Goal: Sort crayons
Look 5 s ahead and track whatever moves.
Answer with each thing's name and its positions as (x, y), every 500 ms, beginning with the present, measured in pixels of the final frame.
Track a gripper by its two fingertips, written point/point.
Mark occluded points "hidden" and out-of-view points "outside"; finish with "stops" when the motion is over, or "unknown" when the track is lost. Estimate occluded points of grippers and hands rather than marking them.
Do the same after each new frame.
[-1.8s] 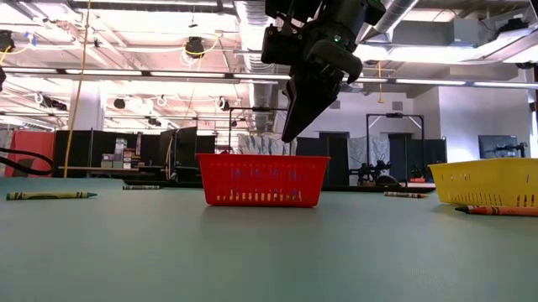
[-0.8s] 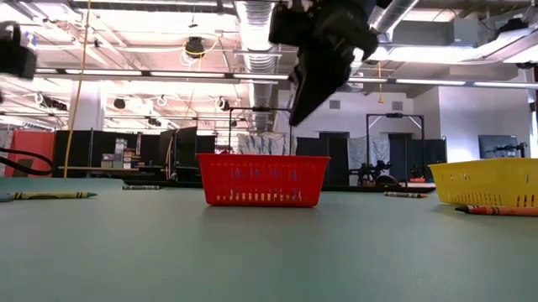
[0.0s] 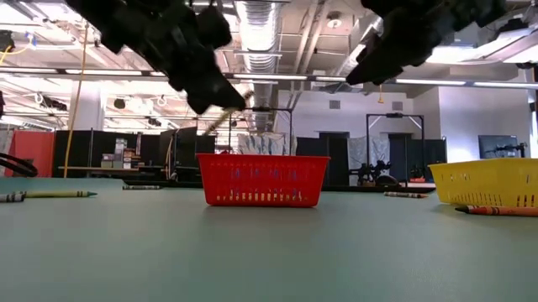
green crayon: (228, 113) (262, 197) (267, 199) stops
orange crayon: (410, 195) (410, 195) (410, 195) (410, 195) (410, 195) (410, 195) (410, 195) (410, 195) (410, 195) (412, 195) (409, 175)
robot's left gripper: (244, 105)/(244, 103) (264, 116)/(263, 108) (78, 121)/(63, 109) outside outside (148, 169)/(148, 169) (254, 140)/(254, 140) (270, 164)/(270, 164) (263, 132)/(264, 130) (229, 103)/(230, 101) (213, 90)/(214, 87)
robot's right gripper: (353, 73)/(348, 78) (358, 73)/(352, 77) (359, 72)/(352, 76) (349, 58)/(343, 63) (349, 56)/(343, 62) (348, 60)/(342, 65) (334, 105)/(332, 106) (351, 145)/(353, 146) (381, 162)/(384, 162) (400, 199)/(404, 199) (403, 192)/(403, 192)

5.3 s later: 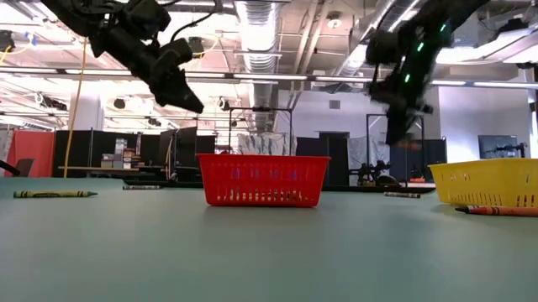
green crayon: (54, 194) (54, 194) (54, 194) (55, 194) (57, 195) (132, 148) (193, 129) (233, 148) (253, 182) (256, 199) (256, 199)
orange crayon: (402, 144) (451, 147) (500, 149) hidden hidden hidden hidden hidden hidden hidden hidden
robot's left gripper: (203, 109)/(203, 107) (169, 133)/(168, 128) (122, 159)/(121, 156) (78, 172)/(77, 173) (57, 203)/(54, 206) (95, 185)/(94, 185) (224, 98)/(224, 97) (245, 157)/(244, 156) (252, 136)/(249, 134) (184, 139)/(185, 140) (150, 182)/(154, 183)
robot's right gripper: (389, 148)/(389, 148) (432, 125)/(433, 125) (501, 150)/(502, 149) (506, 161)/(511, 157) (500, 161)/(508, 156) (501, 160)/(505, 155) (464, 128)/(469, 128) (452, 117)/(438, 124) (466, 170)/(450, 170) (468, 158)/(448, 157) (452, 157)/(434, 156)

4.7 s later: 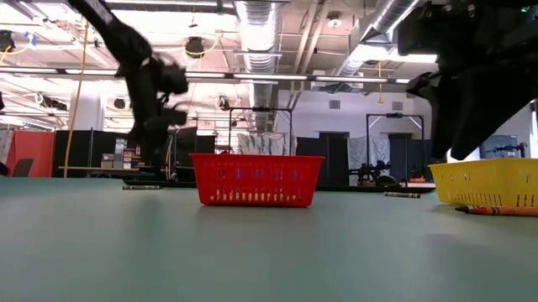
purple crayon: (142, 187) (142, 187) (144, 187) (217, 149) (261, 146) hidden hidden hidden hidden hidden hidden
robot's left gripper: (159, 166)/(163, 166) (145, 190)/(148, 193) (151, 191)/(151, 191) (223, 148)/(223, 148) (267, 145)/(267, 145) (232, 135)/(233, 132) (97, 92)/(89, 79) outside outside outside (168, 79)/(168, 79)
robot's right gripper: (458, 157)/(439, 156) (451, 156)/(433, 156) (449, 156)/(432, 157) (452, 156)/(435, 158) (452, 156)/(438, 159) (462, 155)/(444, 158) (462, 153)/(443, 156) (440, 137)/(423, 144) (427, 133)/(414, 142) (413, 134)/(405, 144) (397, 120)/(386, 131)

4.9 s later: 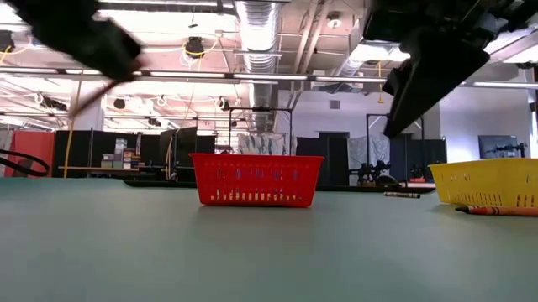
orange crayon: (107, 88) (251, 87) (395, 71) (469, 99) hidden hidden hidden hidden hidden hidden hidden
green crayon: hidden hidden hidden (5, 212) (13, 214) (27, 217) stops
dark crayon: (492, 210) (492, 210) (492, 210) (492, 210) (492, 210) (492, 210) (492, 210) (492, 210) (492, 210) (493, 210) (458, 197)
robot's left gripper: (131, 75)/(130, 75) (258, 102)/(258, 102) (415, 32)/(415, 32) (485, 88)/(485, 88) (500, 120)/(504, 118) (381, 104)/(384, 99) (236, 73)/(233, 67) (173, 74)/(162, 64) (168, 105)/(159, 98) stops
robot's right gripper: (401, 124)/(391, 134) (402, 123)/(391, 133) (475, 63)/(467, 71) (442, 5)/(442, 14) outside outside/(446, 3) (451, 113)/(442, 117) (461, 200)/(450, 197) (465, 192)/(454, 191) (472, 227)/(465, 224) (436, 191)/(436, 191)

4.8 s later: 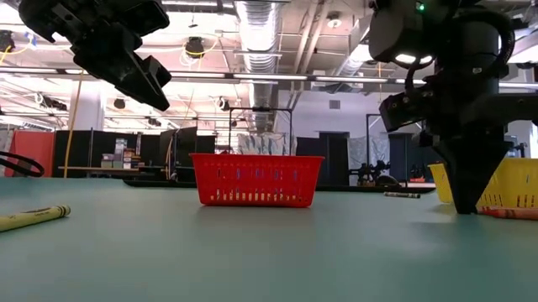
dark crayon: (496, 211) (401, 178) (307, 145) (268, 139) hidden hidden hidden hidden hidden hidden hidden
orange crayon: (518, 214) hidden hidden hidden hidden hidden hidden (521, 154) (476, 68) (464, 77) (501, 132)
robot's left gripper: (165, 104)/(156, 97) (158, 106)/(147, 98) (63, 133)/(36, 122) (38, 145)/(5, 135) (15, 142)/outside outside outside outside outside (15, 114)/outside (70, 104)/(33, 102)
robot's right gripper: (467, 212)/(466, 212) (323, 106)/(323, 106) (254, 106)/(254, 106) (264, 111)/(267, 113) (368, 6)/(362, 25) outside outside outside (448, 37)/(448, 38) (442, 92)/(442, 92) (506, 149)/(507, 149)

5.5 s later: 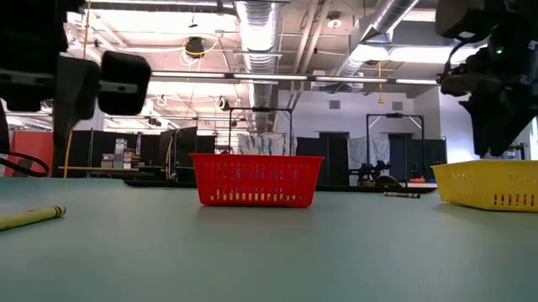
green crayon: (28, 217) (26, 217) (82, 206) (210, 29) (233, 101) (252, 169) (259, 195) stops
purple crayon: (402, 195) (402, 195) (402, 195) (402, 195) (402, 195) (402, 195) (402, 195) (402, 195) (402, 195) (359, 152) (292, 133)
robot's left gripper: (53, 139)/(4, 140) (34, 238)/outside (77, 207)/(73, 208) (208, 34)/(206, 33) (254, 99)/(254, 98) (255, 127)/(254, 124) (243, 98)/(244, 90) (221, 71)/(224, 62) (211, 73)/(212, 66) (200, 53)/(200, 45) (199, 48)/(197, 39)
robot's right gripper: (485, 155)/(498, 155) (483, 146)/(496, 147) (493, 141)/(504, 145) (462, 121)/(471, 129) (435, 93)/(438, 105) (413, 114)/(418, 121) (405, 133)/(412, 135) (402, 185)/(409, 184) (403, 206)/(408, 206) (378, 169)/(378, 169) (281, 134)/(281, 134)

